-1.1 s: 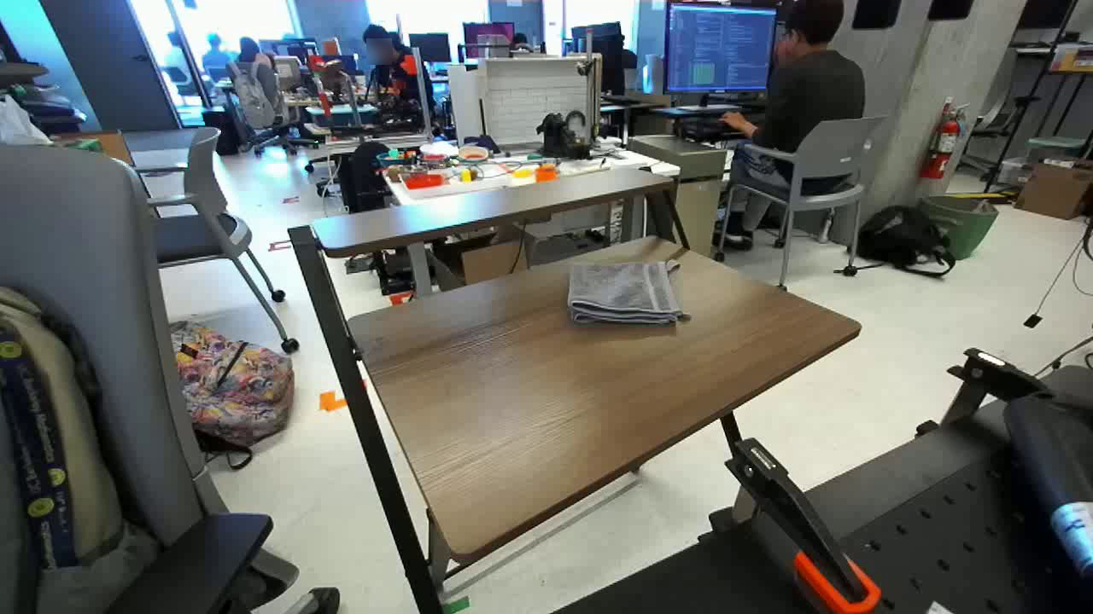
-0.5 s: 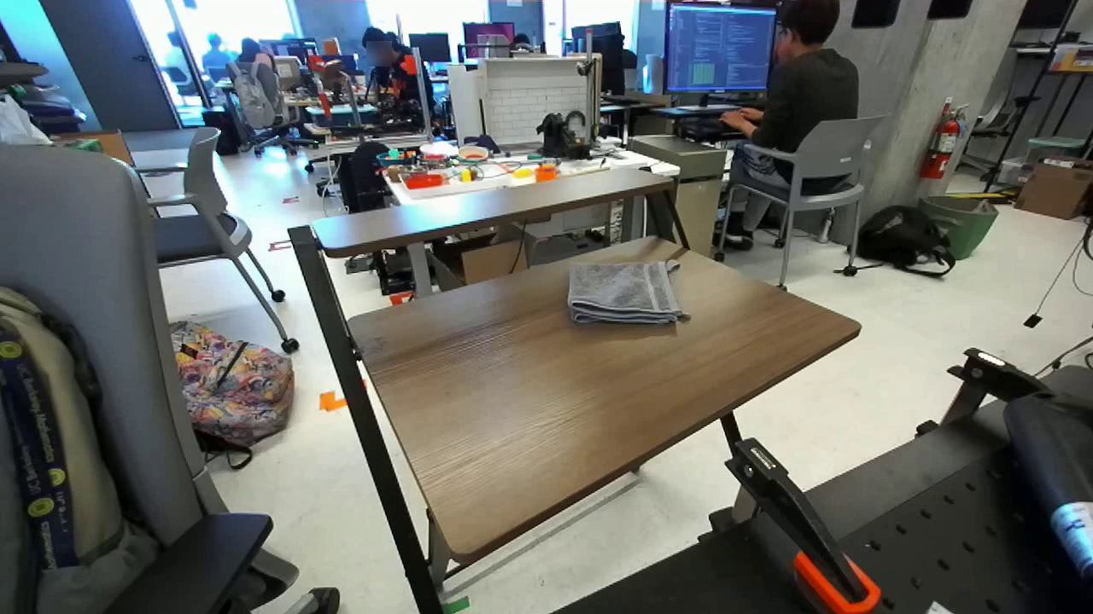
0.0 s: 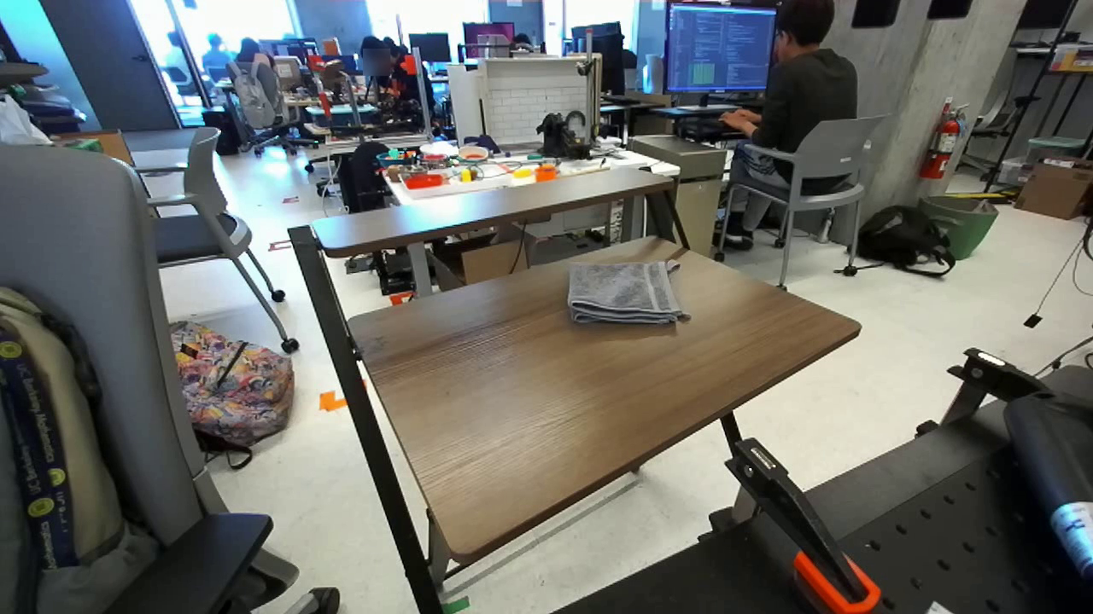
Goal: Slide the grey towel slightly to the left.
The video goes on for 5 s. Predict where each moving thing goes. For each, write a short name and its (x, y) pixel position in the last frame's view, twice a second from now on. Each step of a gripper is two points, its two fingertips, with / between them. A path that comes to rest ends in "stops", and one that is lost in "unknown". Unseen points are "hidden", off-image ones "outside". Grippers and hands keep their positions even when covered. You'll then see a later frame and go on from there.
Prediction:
robot gripper: outside outside outside (697, 15)/(786, 31) (628, 49)/(716, 66) (585, 144)/(659, 156) (576, 230)/(640, 237) (581, 253)/(642, 261) (581, 261)/(641, 269) (581, 287)/(639, 293) (579, 298)/(635, 297)

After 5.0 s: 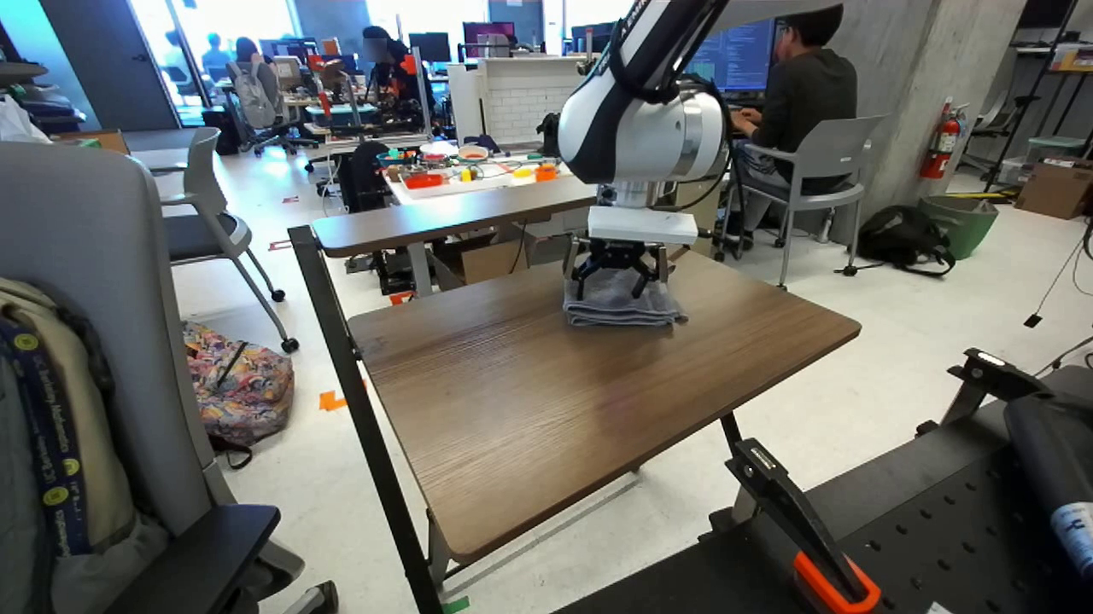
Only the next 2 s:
grey towel: (622, 295) (602, 317) (586, 346) (597, 378) (622, 399)
robot gripper: (579, 298)/(635, 297) (571, 314)/(613, 314) (561, 342)/(597, 338) (570, 373)/(607, 367) (591, 392)/(630, 385)

